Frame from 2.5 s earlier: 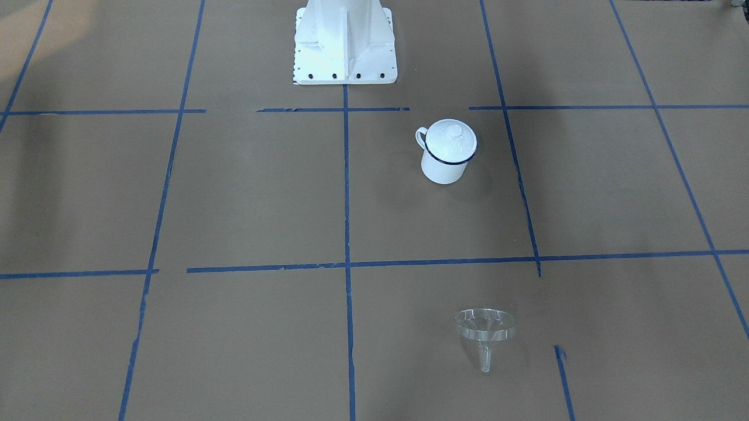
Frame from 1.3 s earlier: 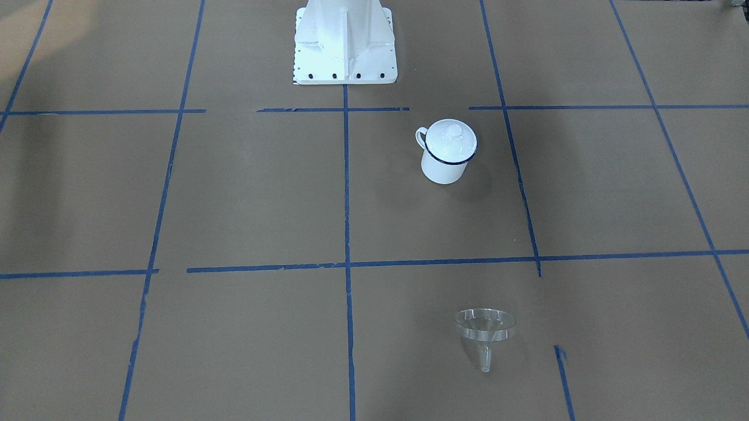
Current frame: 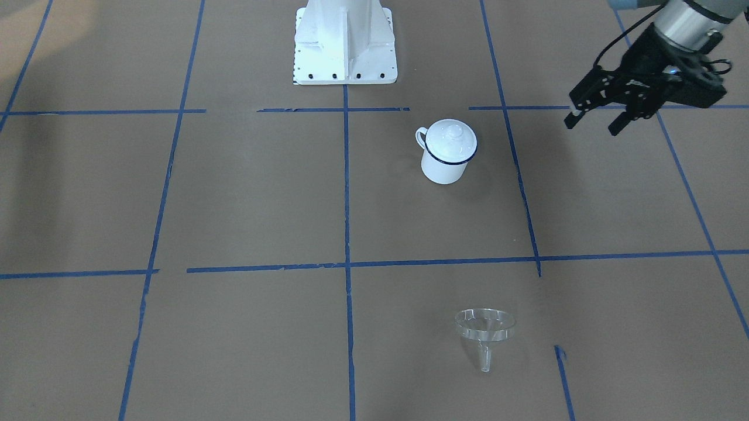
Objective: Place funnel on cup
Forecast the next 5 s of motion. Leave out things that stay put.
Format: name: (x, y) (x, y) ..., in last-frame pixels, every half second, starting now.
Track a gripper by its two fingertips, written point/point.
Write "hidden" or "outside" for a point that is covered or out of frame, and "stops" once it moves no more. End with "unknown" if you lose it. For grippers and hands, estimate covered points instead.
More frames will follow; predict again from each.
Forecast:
white round lid: (451, 139) (451, 139) (451, 139) (451, 139) (451, 139) (454, 138) (456, 137) (480, 133) (508, 129) (521, 127) (504, 131)
robot's left gripper: (611, 134)/(570, 127) (521, 135)/(480, 139) (484, 133)/(445, 142) (477, 131)/(438, 139) (473, 129)/(435, 136) (460, 134)/(445, 137) (465, 130)/(449, 132) (504, 102)/(487, 104) (544, 94)/(528, 95) (530, 124)/(516, 125) (511, 124)/(497, 125)

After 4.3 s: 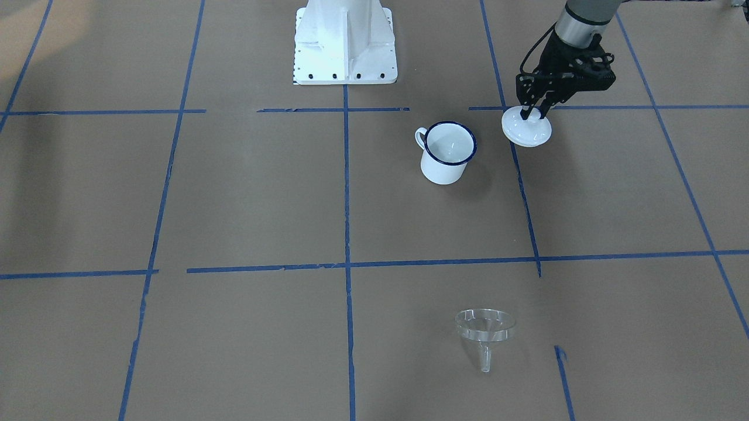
white round lid: (527, 126) (509, 130) (497, 133) stops
robot's left gripper: (537, 119)/(523, 120) (515, 124)/(502, 125) (506, 127)/(493, 128) (502, 131)/(488, 132) (509, 130)/(483, 132) (538, 128)/(502, 131) (549, 154)/(523, 167) (518, 229)/(511, 254) (497, 301)/(502, 333) (486, 320)/(491, 353) (487, 335)/(491, 350)

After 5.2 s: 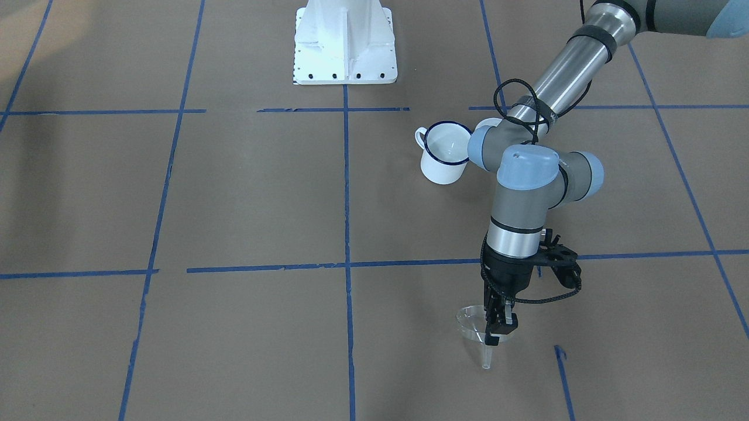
clear funnel: (487, 330) (485, 267) (483, 203) (471, 148) (457, 101) (454, 122) (451, 139) stops
robot's left gripper: (490, 341)/(491, 347) (476, 329)/(476, 331) (473, 225)/(472, 226) (448, 121)/(446, 122) (436, 109)/(434, 110) (435, 127)/(433, 128) (434, 147)/(433, 148) (434, 150)/(432, 151) (436, 149)/(430, 152) (453, 138)/(421, 153) (527, 148)/(485, 154)

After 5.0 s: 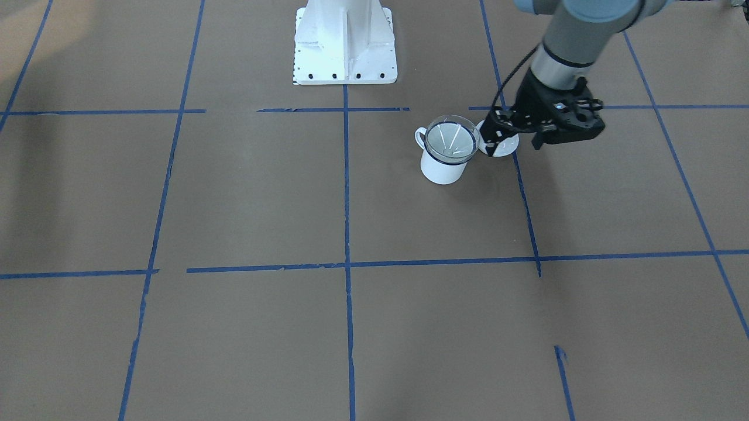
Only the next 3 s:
robot's left gripper: (537, 149)/(494, 155) (692, 157)/(643, 153) outside outside outside stops

